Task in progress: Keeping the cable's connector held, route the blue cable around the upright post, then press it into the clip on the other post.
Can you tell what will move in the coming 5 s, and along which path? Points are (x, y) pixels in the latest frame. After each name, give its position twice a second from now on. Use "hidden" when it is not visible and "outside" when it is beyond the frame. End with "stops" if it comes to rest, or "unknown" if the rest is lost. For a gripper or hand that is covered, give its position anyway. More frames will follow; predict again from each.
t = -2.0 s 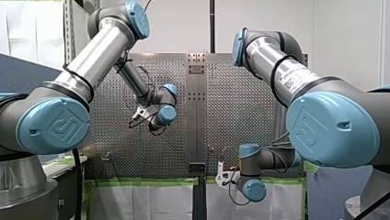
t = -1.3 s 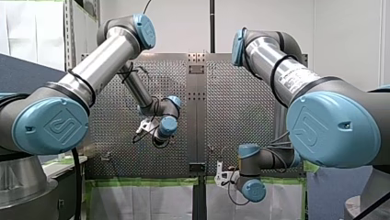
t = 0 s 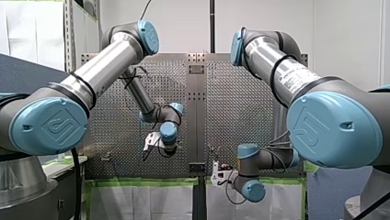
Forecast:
thin blue cable with connector: (134, 145) (137, 146) (140, 146) (142, 148) (143, 149) (143, 149) (143, 148) (144, 147) (145, 145) stops
robot's left gripper: (173, 151) (182, 157) (190, 159) (190, 169) (197, 169) (194, 167) (193, 166) (195, 163) (200, 157) (204, 152) (202, 150)
robot's right gripper: (226, 171) (226, 170) (223, 171) (224, 171) (224, 171) (224, 171) (224, 171) (227, 170) (231, 158) (236, 157) (241, 160)

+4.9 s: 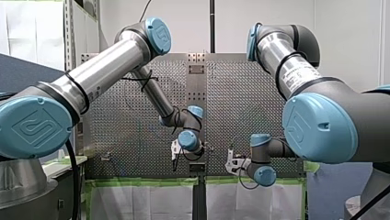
robot's left gripper: (202, 150) (202, 150) (201, 153) (203, 153) (207, 150) (206, 148) (202, 153) (206, 154) (207, 140) (208, 144) (207, 155)
robot's right gripper: (241, 161) (241, 158) (243, 156) (244, 154) (249, 154) stops

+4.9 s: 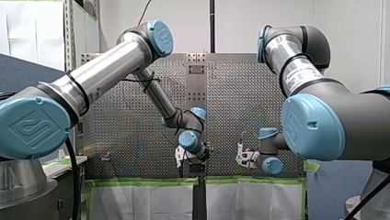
robot's left gripper: (207, 155) (203, 153) (202, 153) (199, 161) (195, 153) (202, 151) (206, 153) (203, 152) (202, 147) (201, 150) (209, 153)

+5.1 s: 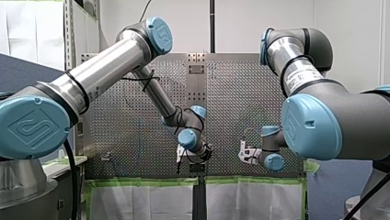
thin blue cable with connector: (150, 145) (150, 145) (150, 145) (150, 145) (150, 145) (149, 145) (147, 145) (146, 144) (144, 143) (143, 140) (143, 138)
robot's left gripper: (210, 155) (210, 154) (208, 153) (209, 153) (213, 154) (209, 154) (202, 157) (193, 157) (191, 154) (190, 146) (188, 136)
robot's right gripper: (252, 152) (252, 152) (252, 152) (253, 153) (251, 142) (248, 139) (244, 143) (245, 149) (245, 151) (244, 164) (241, 170)

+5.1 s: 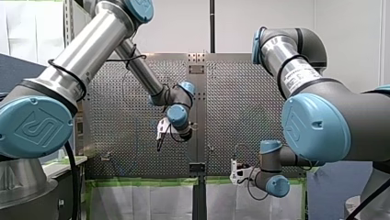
thin blue cable with connector: (143, 137) (144, 139) (145, 138) (145, 139) (145, 138) (144, 139) (145, 140) (145, 143) (146, 146) stops
robot's left gripper: (189, 135) (191, 142) (194, 141) (192, 141) (191, 144) (188, 148) (192, 148) (192, 159) (193, 172) stops

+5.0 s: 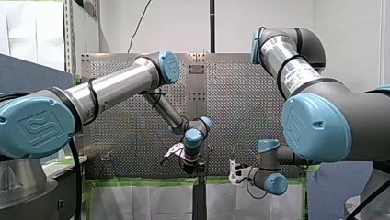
robot's left gripper: (191, 172) (191, 172) (192, 171) (192, 171) (193, 169) (199, 169) (200, 161) (204, 160) (205, 158) (203, 155) (203, 155)
robot's right gripper: (240, 170) (240, 171) (241, 171) (243, 170) (246, 170) (249, 168) (250, 167) (253, 164) (251, 161) (250, 158) (250, 156)

